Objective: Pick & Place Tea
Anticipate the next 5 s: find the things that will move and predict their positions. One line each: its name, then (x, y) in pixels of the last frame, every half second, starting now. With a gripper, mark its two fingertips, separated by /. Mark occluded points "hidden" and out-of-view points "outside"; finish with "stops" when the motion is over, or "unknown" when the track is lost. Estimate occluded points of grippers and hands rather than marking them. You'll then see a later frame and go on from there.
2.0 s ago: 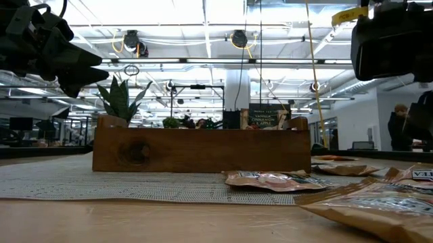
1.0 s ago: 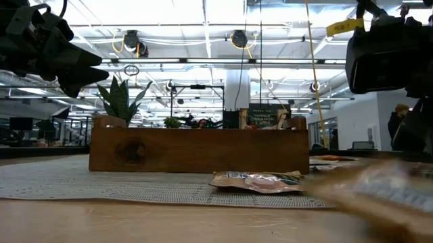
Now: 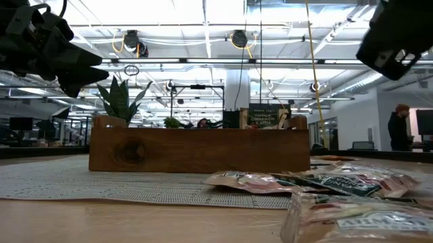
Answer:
tan tea packet: (353, 180) (353, 180) (353, 180) (346, 173) (347, 168) (290, 84) (263, 77) (247, 93) (241, 109) (246, 107) (247, 110)
robot's right gripper: (352, 53)/(352, 53) (361, 89)/(337, 101) (382, 171)/(319, 164) (372, 196)/(315, 187) (353, 191)/(331, 187) (307, 116)/(306, 116) (243, 107)/(243, 107) (251, 119)/(251, 119) (250, 122)/(251, 118) (259, 119)/(260, 114) (263, 121)/(263, 113)

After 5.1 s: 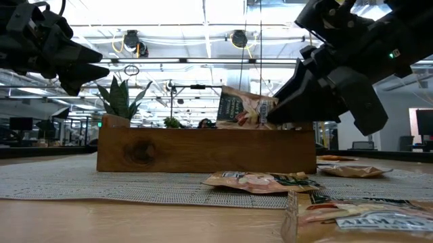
tan tea packet: (247, 111) (261, 132) (261, 132) (261, 132) (261, 133) (264, 130) (269, 124) (268, 134) (266, 132) (266, 129) (265, 138)
robot's right gripper: (263, 122)/(264, 112) (267, 101)/(267, 91) (260, 74)/(252, 72) (249, 108)/(237, 105) (255, 116)/(242, 114) (263, 119)/(255, 118) (268, 116)/(268, 116) (265, 121)/(265, 121) (265, 126)/(265, 126) (267, 117)/(267, 117) (266, 118)/(266, 115)

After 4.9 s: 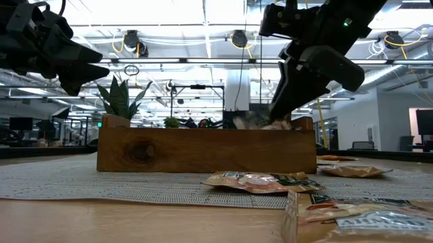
wooden box: (206, 147) (206, 147) (208, 147) (209, 147) (214, 148) (220, 148) stops
tan tea packet: (264, 138) (268, 139) (270, 139) (271, 139) (276, 139) (280, 139) stops
tan tea packet: (354, 171) (354, 171) (357, 171) (360, 171) (367, 172) (372, 173) stops
tan tea packet: (269, 134) (269, 134) (270, 134) (271, 134) hidden hidden hidden hidden (280, 136) stops
robot's right gripper: (266, 118)/(266, 115) (263, 99)/(262, 96) (261, 107)/(260, 107) (275, 139)/(275, 139) (271, 147)/(271, 147) (272, 160)/(272, 160) (271, 152)/(271, 152) (270, 134)/(270, 134) (330, 54)/(325, 57) (361, 150)/(335, 149) (387, 203)/(355, 190)

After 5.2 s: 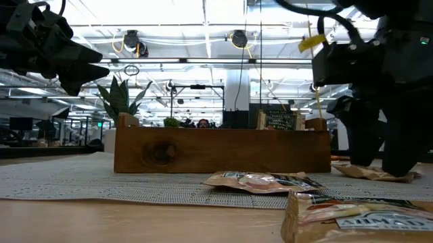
tan tea packet: (374, 173) (368, 148) (329, 101) (281, 87) (279, 117) (278, 126) (278, 126) (277, 127) (274, 128) (274, 130) (275, 132)
robot's right gripper: (388, 202)/(362, 190) (370, 167)/(369, 167) (304, 74)/(304, 74) (273, 115)/(273, 115) (276, 120)/(275, 120) (274, 112)/(265, 100) (267, 66)/(264, 65) (284, 134)/(284, 134) (290, 145)/(290, 145) (289, 156)/(289, 156) (278, 152)/(278, 152)

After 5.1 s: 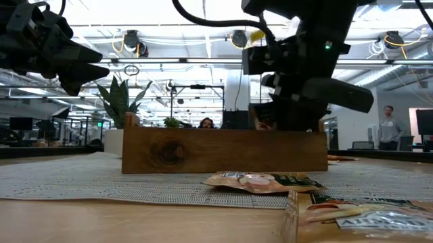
tan tea packet: hidden hidden hidden hidden hidden hidden hidden hidden (307, 61) (265, 97) (274, 105)
robot's right gripper: (277, 150)/(277, 150) (275, 140)/(275, 140) (334, 60)/(334, 60) outside outside outside outside outside (309, 80)/(309, 80) (273, 108)/(273, 108) (285, 107)/(285, 107)

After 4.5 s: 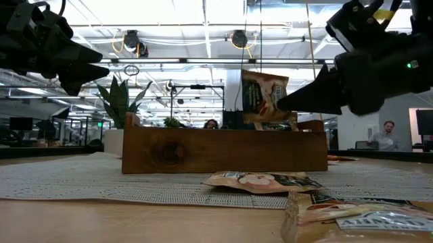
tan tea packet: (265, 97) (274, 105) (279, 110) (279, 111) (279, 112) (279, 112) (279, 112) (279, 112) (279, 97) (280, 78) (278, 77)
robot's right gripper: (273, 108)/(273, 108) (285, 107)/(285, 107) (289, 117)/(289, 115) (288, 119)/(291, 110) (285, 62)/(286, 56) (275, 78)/(264, 77) (267, 103)/(254, 102) (267, 114)/(258, 113) (263, 105)/(263, 105) (261, 62)/(261, 62) (278, 50)/(278, 50)

